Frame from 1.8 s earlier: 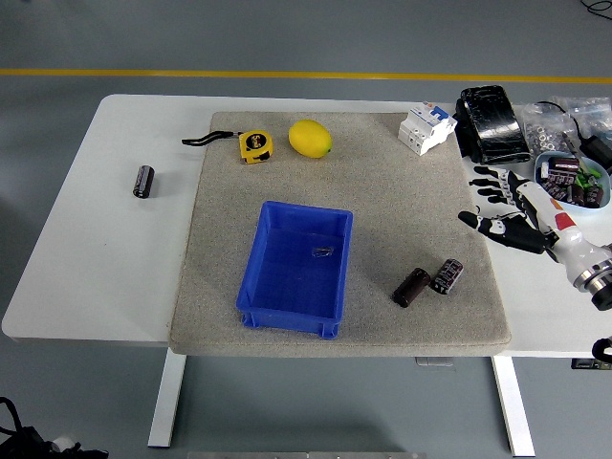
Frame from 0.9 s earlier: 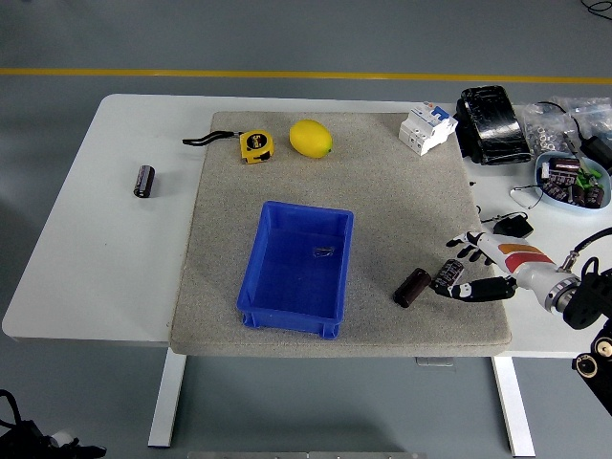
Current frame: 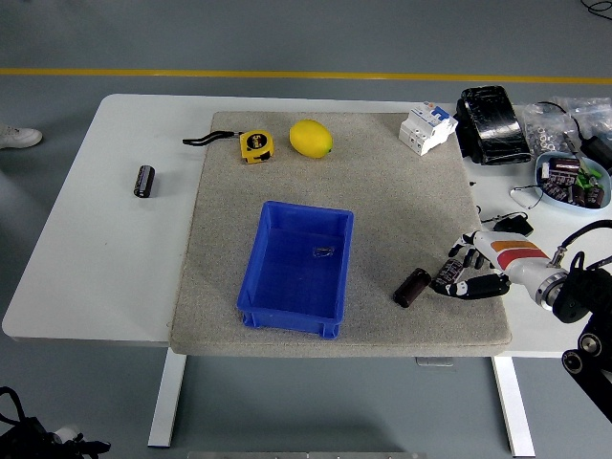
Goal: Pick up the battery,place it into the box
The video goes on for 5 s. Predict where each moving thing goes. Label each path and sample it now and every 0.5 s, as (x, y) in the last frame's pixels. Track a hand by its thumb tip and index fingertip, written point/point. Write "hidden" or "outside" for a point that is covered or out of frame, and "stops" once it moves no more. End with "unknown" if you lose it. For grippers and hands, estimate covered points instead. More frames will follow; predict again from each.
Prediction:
dark cylindrical battery: (447, 276) (447, 275) (447, 274) (450, 265) (429, 236) (354, 214) (296, 243) (298, 286) (304, 304) stops
right robot hand: (435, 289)/(449, 255) (431, 287)/(447, 255) (432, 285)/(451, 256) (436, 277)/(457, 248) (416, 250)/(435, 217) (344, 232)/(356, 193) (289, 249)/(290, 202) (305, 249)/(298, 188) (364, 213)/(369, 148) (407, 231)/(421, 181) (403, 270)/(413, 224)
human hand with bracelet on the left: outside outside outside (52, 12)/(45, 20) (55, 18)/(51, 29) (125, 30)/(124, 42) (150, 48)/(147, 58) (142, 27)/(139, 34) outside outside outside
human hand on the right: outside outside outside outside outside outside outside (273, 1)/(279, 5) (246, 10)/(252, 14) (93, 12)/(103, 22) outside

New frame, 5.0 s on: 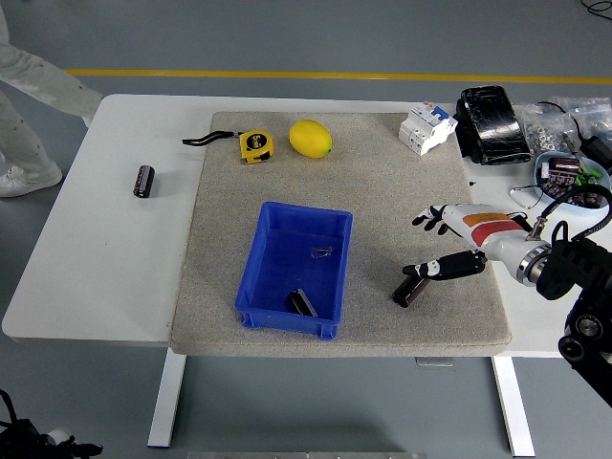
right robot hand: (403, 270)/(413, 224) (407, 288)/(419, 250) (409, 284)/(421, 249) (405, 289)/(418, 258) (405, 289)/(419, 262) (408, 280)/(425, 250) (407, 269)/(427, 233) (408, 275)/(426, 236) (409, 290)/(425, 252) stops
left robot hand: (102, 448)/(93, 457) (106, 446)/(95, 457) (111, 439)/(92, 457) (112, 438)/(92, 457) (115, 437)/(94, 457) (122, 435)/(102, 454) (128, 432)/(109, 451) (127, 438)/(109, 454) (117, 446)/(102, 457) stops
human hand with bracelet on the left: outside outside outside outside outside outside outside outside outside (270, 91)/(262, 115) (419, 269)/(397, 305)

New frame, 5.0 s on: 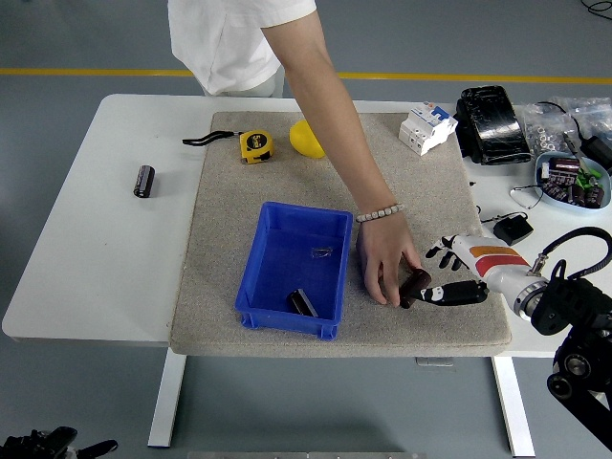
dark cylindrical battery: (412, 289) (427, 279) (432, 275) (432, 275) (432, 275) (432, 275) (431, 274) (428, 270) stops
right robot hand: (409, 295)/(427, 255) (425, 288)/(439, 244) (432, 287)/(438, 236) (431, 290)/(428, 234) (434, 298)/(424, 242) (434, 298)/(426, 248) (432, 296)/(424, 248) (432, 289)/(427, 251) (435, 285)/(430, 249) (434, 290)/(423, 244) (431, 293)/(415, 243)
left robot hand: (118, 444)/(102, 457) (121, 445)/(106, 457) (122, 444)/(108, 457) (123, 442)/(111, 457) (124, 439)/(116, 457) (126, 437)/(118, 457) (127, 433)/(120, 453) stops
human hand with bracelet on the left: (419, 269)/(397, 305) (417, 203)/(404, 239) (294, 90)/(293, 111) (172, 3)/(179, 11) outside outside outside outside outside outside outside
human hand on the right: outside outside outside (237, 22)/(243, 30) (72, 24)/(85, 35) outside outside outside outside outside outside

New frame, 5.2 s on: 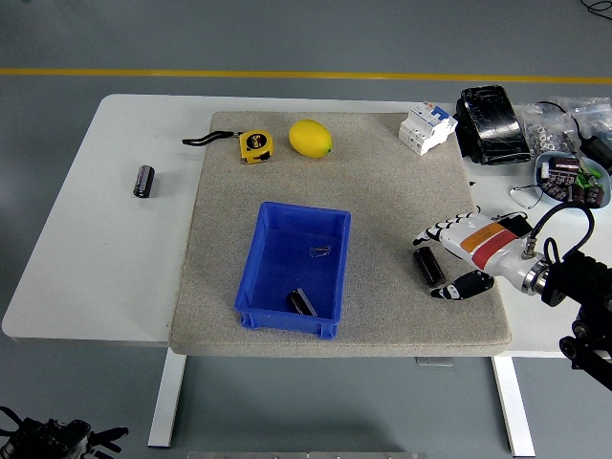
dark cylindrical battery: (429, 267) (429, 267) (433, 271) (434, 270) (430, 260) (400, 224) (334, 215) (309, 233) (313, 261) (312, 272) (316, 269)
right robot hand: (430, 294)/(413, 243) (431, 292)/(418, 247) (435, 292)/(425, 250) (435, 292)/(426, 249) (432, 282)/(422, 239) (403, 248)/(391, 201) (339, 242)/(322, 191) (317, 257)/(295, 209) (326, 226)/(295, 143) (404, 149)/(392, 52) (483, 146)/(464, 80)
left robot hand: (128, 430)/(121, 450) (129, 428)/(122, 448) (130, 427)/(123, 446) (131, 427)/(124, 446) (131, 428)/(124, 447) (128, 429)/(122, 449) (126, 432)/(119, 451) (127, 428)/(119, 447) (126, 431)/(116, 451) (121, 445)/(107, 457) outside

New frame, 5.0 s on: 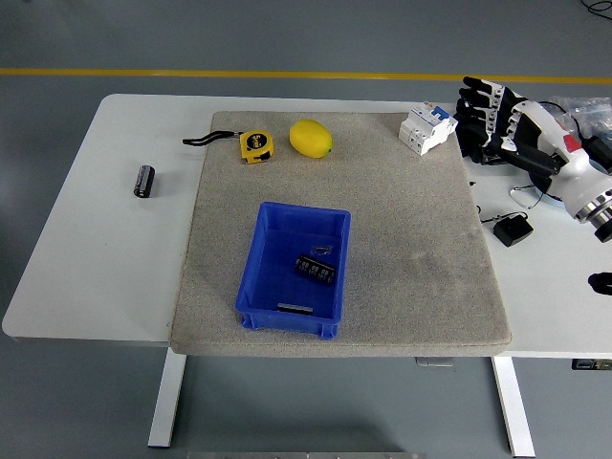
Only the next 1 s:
right robot hand: (483, 146)/(464, 80) (546, 124)/(520, 103) (566, 148)/(548, 127)

